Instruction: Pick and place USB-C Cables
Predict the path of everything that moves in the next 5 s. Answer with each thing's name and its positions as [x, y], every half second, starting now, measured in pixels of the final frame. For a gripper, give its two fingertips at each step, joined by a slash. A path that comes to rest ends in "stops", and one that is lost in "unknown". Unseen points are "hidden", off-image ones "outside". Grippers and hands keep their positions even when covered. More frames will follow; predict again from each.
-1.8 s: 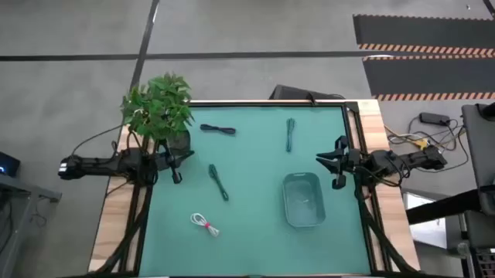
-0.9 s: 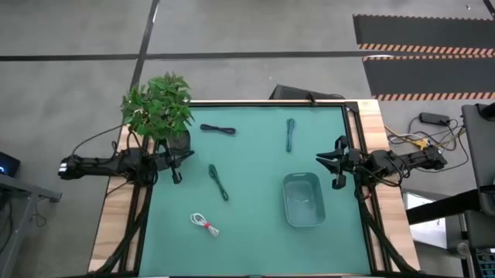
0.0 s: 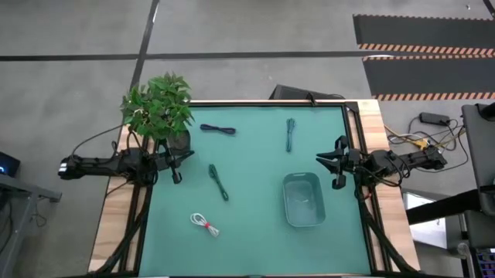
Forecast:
robot's left gripper: [196, 153]/[196, 153] [196, 153]/[196, 153] [194, 158]/[194, 158] [195, 166]/[195, 166] [195, 171]/[195, 171] [194, 185]/[194, 185] [203, 202]/[203, 202] [222, 193]/[222, 193] [214, 184]/[214, 184] [212, 187]/[212, 187] [214, 184]/[216, 184]

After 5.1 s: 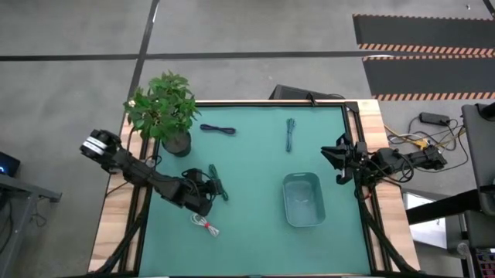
dark green bundled cable: [218, 181] [218, 181] [216, 181] [210, 184] [208, 179] [220, 179] [236, 180] [250, 181] [256, 179] stops
robot's left gripper: [214, 183]/[217, 183] [211, 180]/[221, 179] [203, 180]/[213, 180] [197, 180]/[205, 181] [201, 180]/[202, 180] [214, 177]/[215, 177] [239, 181]/[239, 182] [253, 183]/[253, 184] [257, 181]/[257, 182] stops
robot's right gripper: [319, 153]/[319, 151] [319, 153]/[319, 151] [319, 153]/[319, 151] [319, 153]/[319, 151] [319, 153]/[319, 151] [319, 153]/[319, 151] [319, 152]/[319, 150] [319, 152]/[320, 150] [319, 153]/[320, 150] [319, 153]/[320, 150] [313, 161]/[313, 159]

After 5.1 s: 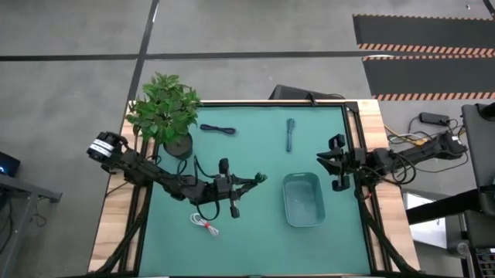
dark green bundled cable: [258, 180] [258, 180] [258, 180] [259, 177] [259, 176] [260, 175] [268, 172] [284, 188] [302, 208] [301, 207] [298, 208]
robot's left gripper: [257, 182]/[257, 183] [256, 181]/[256, 182] [256, 181]/[256, 182] [257, 175]/[257, 176] [257, 174]/[258, 176] [256, 173]/[258, 177] [252, 167]/[255, 180] [236, 153]/[241, 167] [225, 152]/[229, 166] [205, 158]/[207, 174] [196, 152]/[199, 167]
robot's right gripper: [310, 161]/[310, 159] [287, 169]/[287, 167] [270, 176]/[270, 171] [258, 183]/[257, 167] [252, 178]/[251, 171] [253, 175]/[253, 174] [262, 169]/[262, 168] [279, 169]/[279, 168] [295, 192]/[296, 192] [297, 189]/[298, 189] [293, 192]/[293, 192]

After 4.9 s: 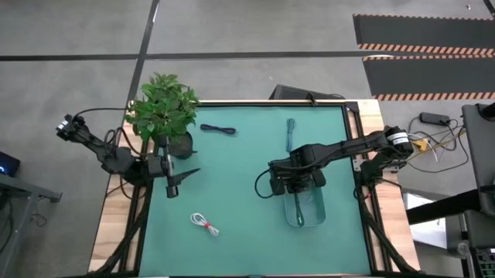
robot's right gripper: [292, 193]/[293, 193] [294, 192]/[295, 192] [294, 191]/[294, 191] [293, 194]/[293, 194] [292, 196]/[293, 195] [291, 196]/[293, 196] [288, 198]/[294, 197] [287, 191]/[294, 189] [284, 158]/[289, 157] [283, 135]/[290, 134] [285, 130]/[293, 129]

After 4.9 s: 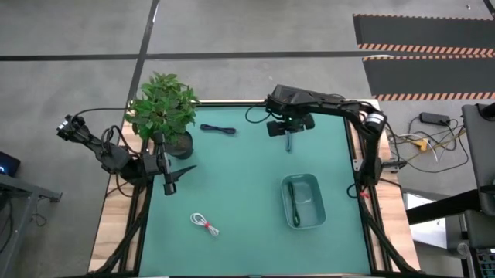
blue bundled cable: [290, 134] [290, 134] [290, 134] [288, 133] [287, 132] [286, 133] [282, 151] [283, 175] [293, 192] [297, 198] [299, 201]
robot's right gripper: [284, 131]/[292, 130] [287, 133]/[294, 131] [287, 136]/[293, 134] [288, 135]/[289, 135] [286, 133]/[287, 133] [286, 128]/[287, 128] [282, 146]/[283, 146] [292, 188]/[292, 187] [294, 196]/[294, 195] [300, 199]/[300, 198] [298, 204]/[299, 203]

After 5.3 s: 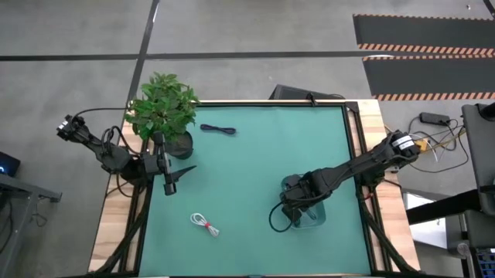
robot's left gripper: [193, 149]/[196, 165] [193, 149]/[196, 165] [193, 149]/[196, 164] [193, 149]/[196, 165] [196, 152]/[199, 167] [203, 150]/[207, 165] [177, 103]/[188, 119] [147, 49]/[164, 61] [162, 32]/[178, 44] [174, 20]/[180, 31] [191, 41]/[192, 44]
robot's right gripper: [301, 205]/[301, 205] [298, 206]/[299, 205] [300, 204]/[300, 204] [298, 205]/[301, 203] [287, 205]/[290, 201] [281, 197]/[283, 192] stops

